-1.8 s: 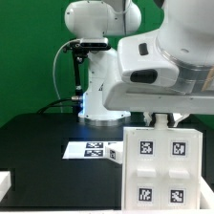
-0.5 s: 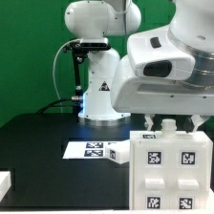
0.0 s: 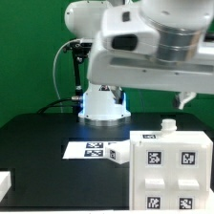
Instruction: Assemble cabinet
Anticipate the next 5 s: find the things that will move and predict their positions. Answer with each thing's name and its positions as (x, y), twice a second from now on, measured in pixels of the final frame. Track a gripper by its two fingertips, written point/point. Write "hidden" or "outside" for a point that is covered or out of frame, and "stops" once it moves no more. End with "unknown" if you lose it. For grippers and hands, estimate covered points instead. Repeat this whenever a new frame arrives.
gripper: (121, 100)/(169, 104) (114, 97)/(162, 102) (81, 109)/(122, 113) (75, 120)/(112, 125) (77, 125)/(109, 132) (84, 128)/(112, 139) (98, 134)/(123, 146) (98, 138)/(122, 150) (104, 145)/(125, 158) (108, 146)/(129, 160) (110, 147)/(125, 158)

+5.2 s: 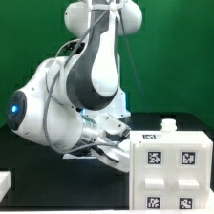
white cabinet top block: (129, 150) (110, 126) (103, 132) (97, 161) (96, 167) stops
gripper: (110, 147)/(125, 158) (97, 128)/(112, 137) (87, 122)/(105, 127) (61, 123)/(80, 123) (65, 122)/(87, 122) (65, 132)/(88, 133) (59, 143)/(79, 147) (60, 158)/(80, 165) (60, 165)/(81, 169) (60, 154)/(79, 161) (57, 159)/(76, 166)

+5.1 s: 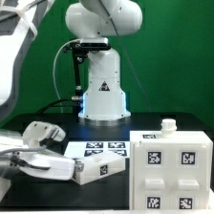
white cabinet top block: (96, 167) (96, 167) (96, 167) (92, 159) (82, 139) (75, 139) (67, 146) (62, 151) (56, 156) (53, 160) (54, 163)
gripper: (59, 159)/(78, 167) (70, 164)/(90, 172) (73, 165)/(91, 173) (75, 166)/(89, 172) (61, 138)/(76, 139) (58, 134)/(74, 133) (50, 130)/(69, 128) (33, 133)/(56, 133) (33, 135)/(57, 136) (40, 137)/(69, 138) (38, 141)/(67, 141)

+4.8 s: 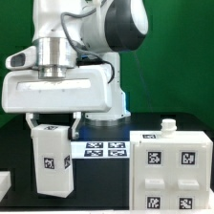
white cabinet top block: (53, 160) (55, 166) (57, 166) (58, 166) (58, 166) (58, 166) (56, 166) (53, 165) (48, 163) (58, 143) (81, 103)
gripper: (40, 138)/(69, 138) (41, 144)/(69, 144) (38, 144)/(75, 145) (34, 143)/(73, 141) (28, 153)/(65, 150) (36, 146)/(70, 146) (34, 155)/(66, 163) (38, 153)/(67, 164) (41, 156)/(61, 166) (47, 141)/(68, 150) (72, 98)/(97, 102)

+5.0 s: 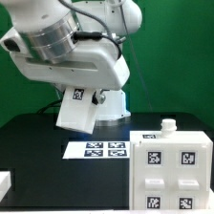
white cabinet top block: (81, 103) (111, 100) (142, 98) (168, 104) (171, 107) (175, 109) (175, 112) (167, 117) (169, 121) stops
gripper: (72, 98)/(97, 102) (98, 93)/(130, 95) (120, 100)/(154, 98) (151, 107)/(187, 105) (156, 116)/(193, 115) (157, 116)/(194, 114) (156, 115)/(193, 114) (146, 121)/(182, 121) (149, 124)/(185, 124) (143, 125)/(189, 124) (135, 114)/(188, 115)

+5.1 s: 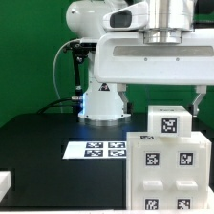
white cabinet top block: (169, 121) (168, 121) (165, 121) (164, 120) (166, 121) stops
gripper: (133, 113)/(186, 115) (139, 113)/(191, 115) (142, 118)/(186, 120) (151, 117)/(180, 122) (167, 118)/(173, 125) (172, 118)/(170, 126) (172, 104)/(185, 110) (165, 103)/(203, 102) (163, 108)/outside (159, 108)/(207, 102) (161, 106)/(191, 97)

